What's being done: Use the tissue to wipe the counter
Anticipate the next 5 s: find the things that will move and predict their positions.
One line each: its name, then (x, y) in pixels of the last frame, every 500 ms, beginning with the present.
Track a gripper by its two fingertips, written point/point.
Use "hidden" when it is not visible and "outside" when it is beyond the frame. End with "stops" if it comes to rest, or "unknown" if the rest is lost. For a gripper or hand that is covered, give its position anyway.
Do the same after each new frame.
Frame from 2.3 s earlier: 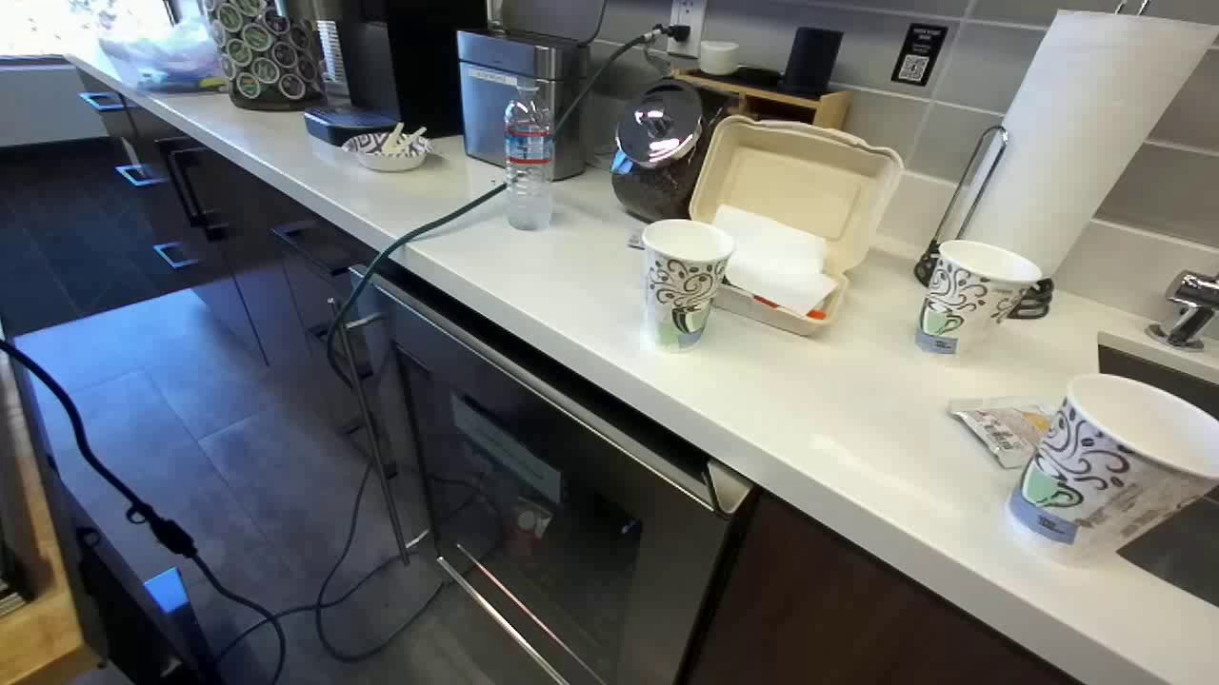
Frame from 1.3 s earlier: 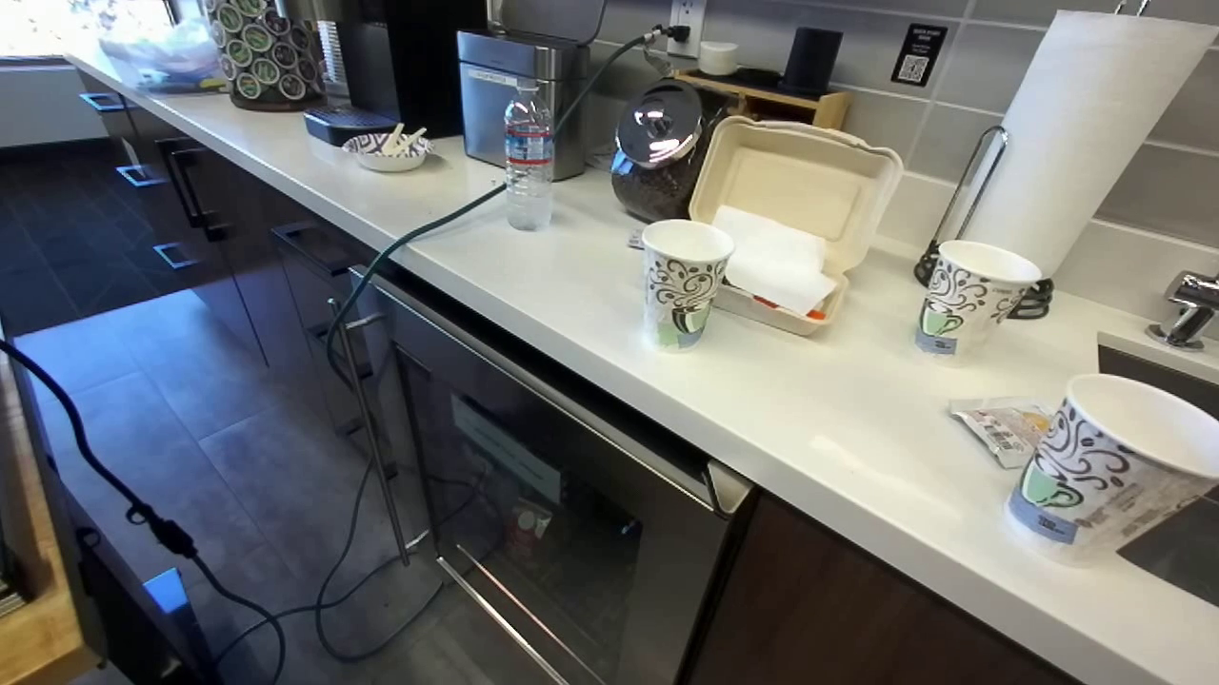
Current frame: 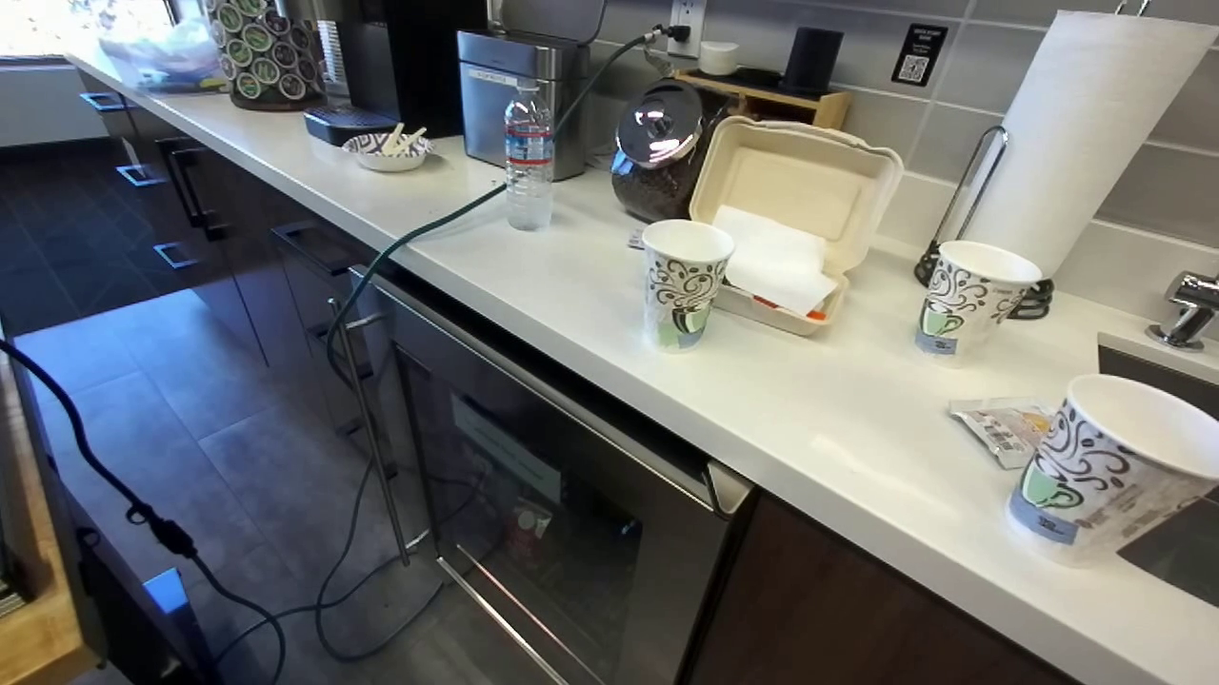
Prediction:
white tissue: (771, 259) (771, 259) (771, 259) (771, 259) (771, 259) (771, 259) (771, 259) (771, 259) (771, 259) (777, 234) (782, 209)
gripper: outside outside outside outside (706, 108)/(715, 61) (740, 169)/(744, 125) (745, 190)/(748, 146) (751, 237)/(756, 193) (755, 243)/(758, 215) (756, 238)/(756, 235) (767, 183)/(768, 183)

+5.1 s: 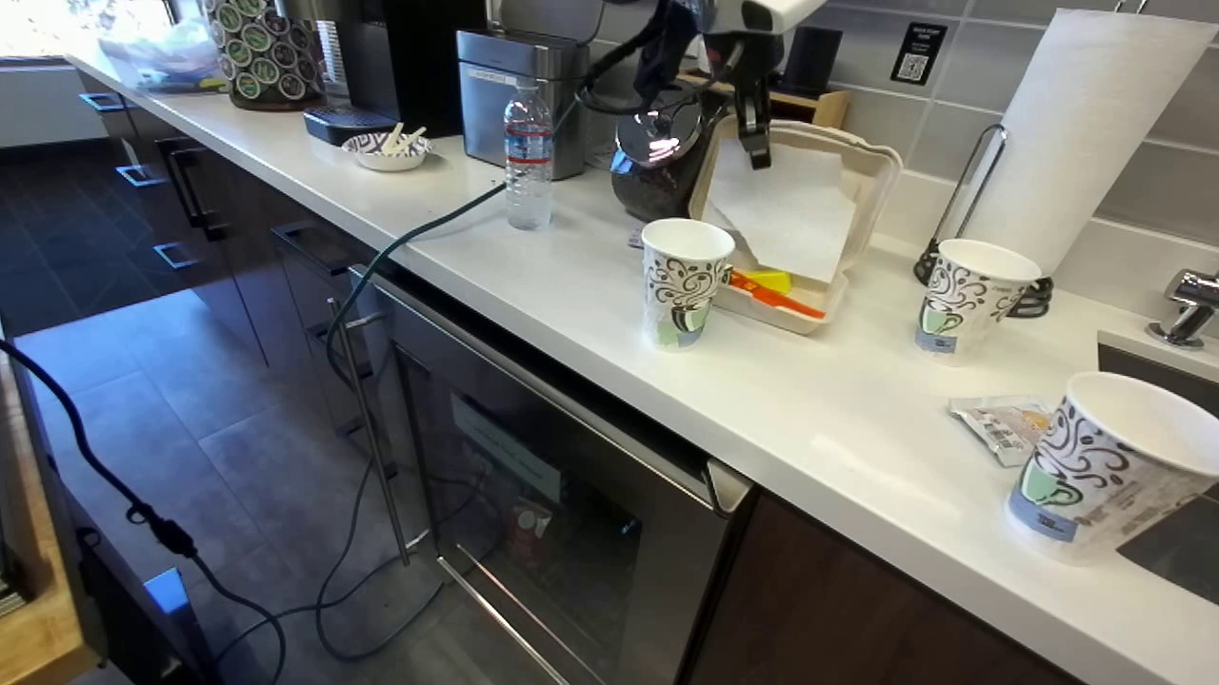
white tissue: (783, 205) (746, 158) (709, 110) (684, 78) hidden hidden (463, 2) (439, 65) (415, 127) (427, 141) (442, 152)
gripper: (763, 168)/(763, 167) (703, 80)/(703, 80) (667, 42)/(667, 42) (643, 26)/(643, 25) outside outside outside (391, 46)/(390, 45) (403, 101)/(403, 100) (418, 126)/(418, 125) (426, 127)/(425, 127)

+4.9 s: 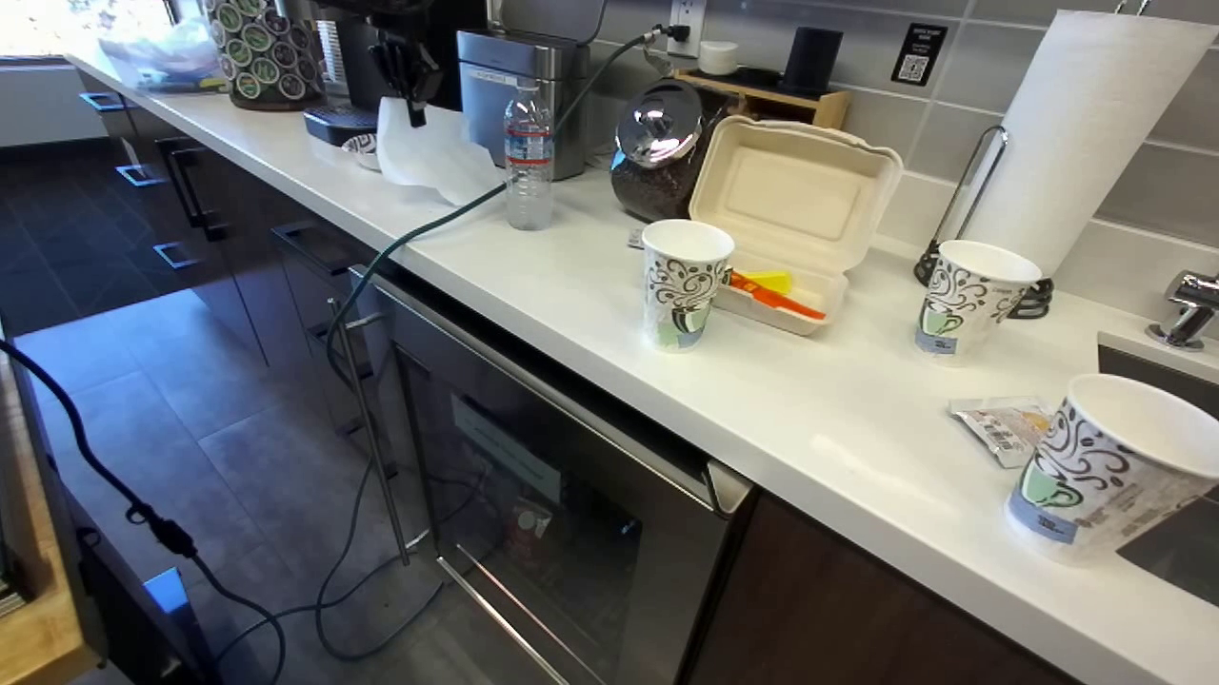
white tissue: (436, 150) (461, 163) (450, 167) (440, 171) (452, 177) (477, 184) (502, 192) (497, 182) (475, 170) (479, 177) (485, 185)
gripper: (420, 126)/(419, 126) (447, 144)/(447, 143) (438, 168)/(438, 167) (421, 170)/(420, 169) (433, 179)/(432, 178) (459, 187)/(458, 187) (484, 198)/(484, 197) (483, 180)/(483, 180) (455, 165)/(454, 165) (463, 174)/(462, 173) (476, 188)/(476, 188)

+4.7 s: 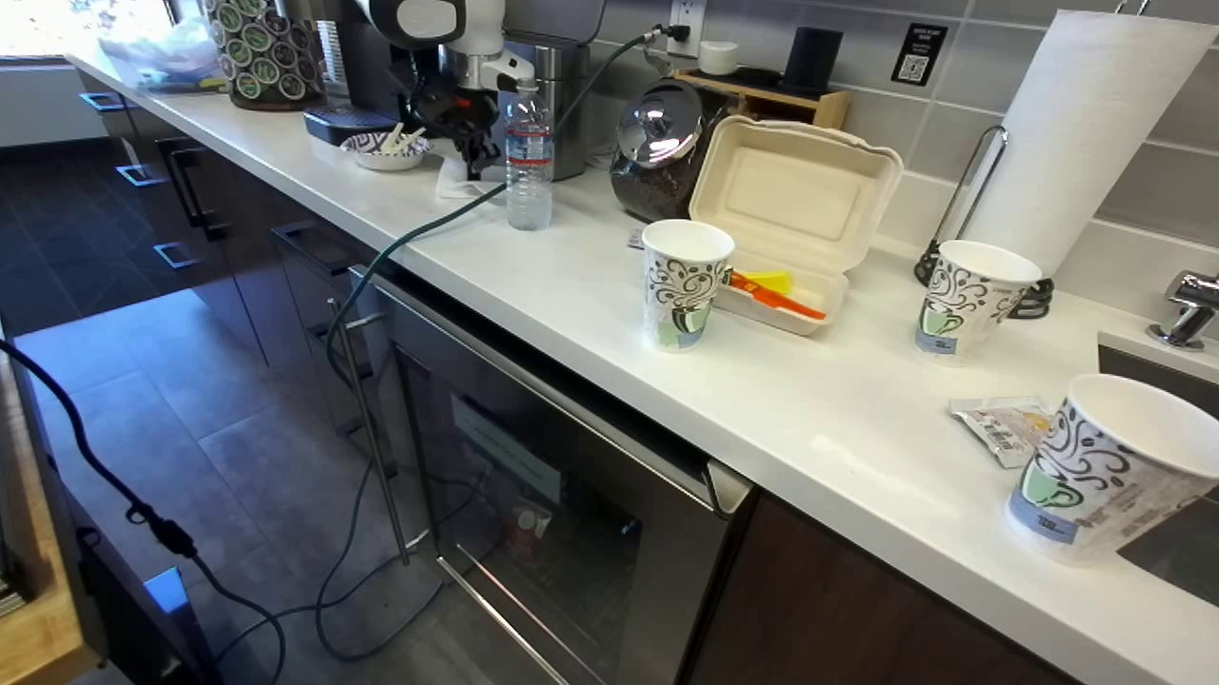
white tissue: (486, 183) (481, 186) (446, 177) (434, 182) (433, 200) (441, 211) (462, 206) (488, 188) (490, 177) (485, 168) (472, 173)
gripper: (475, 182)/(474, 181) (472, 189)/(471, 189) (427, 176)/(426, 176) (419, 179)/(419, 178) (423, 197)/(423, 197) (429, 209)/(429, 209) (462, 204)/(462, 203) (496, 189)/(496, 189) (505, 174)/(505, 174) (470, 171)/(469, 171) (458, 174)/(457, 174)

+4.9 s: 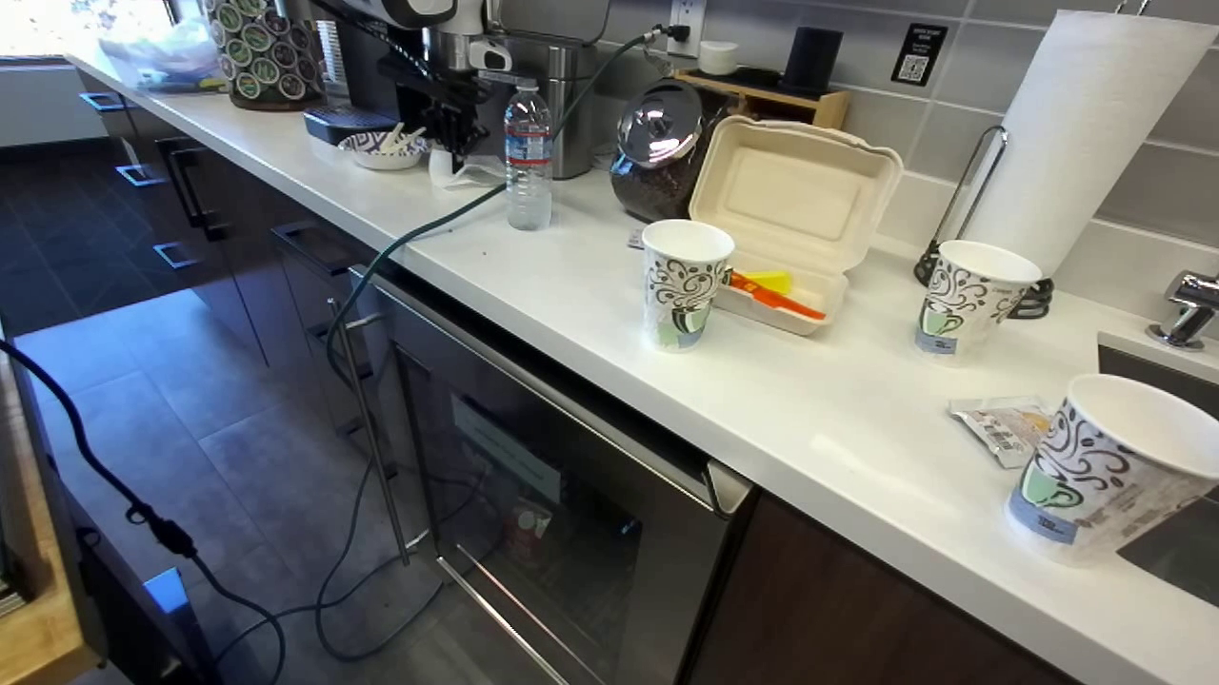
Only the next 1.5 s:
white tissue: (474, 171) (455, 187) (445, 192) (444, 192)
gripper: (459, 173)/(459, 173) (446, 187)/(446, 187) (436, 186)/(426, 180) (422, 132)/(393, 121)

